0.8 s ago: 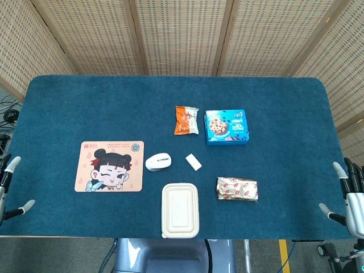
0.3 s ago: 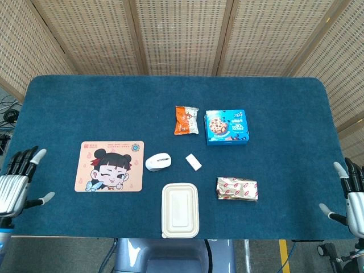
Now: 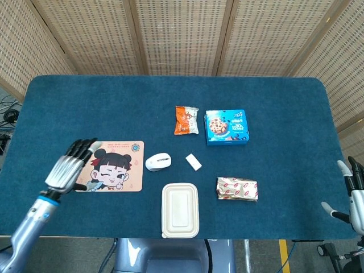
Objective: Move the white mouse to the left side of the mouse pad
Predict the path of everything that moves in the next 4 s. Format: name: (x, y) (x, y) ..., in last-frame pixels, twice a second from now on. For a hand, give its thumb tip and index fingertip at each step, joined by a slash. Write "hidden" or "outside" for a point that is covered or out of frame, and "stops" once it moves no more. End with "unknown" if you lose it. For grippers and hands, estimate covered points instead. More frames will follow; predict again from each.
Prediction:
white computer mouse: (158, 162) (158, 162) (158, 162) (158, 161) (147, 156) (117, 157) (103, 162) (107, 164) (107, 164)
left robot hand: (102, 183)/(101, 143) (135, 176)/(142, 139) (153, 174)/(163, 141) (158, 172)/(164, 147) (149, 166)/(150, 146) (121, 167)/(116, 147) (108, 170)/(103, 151) (110, 174)/(101, 149) (110, 172)/(93, 140)

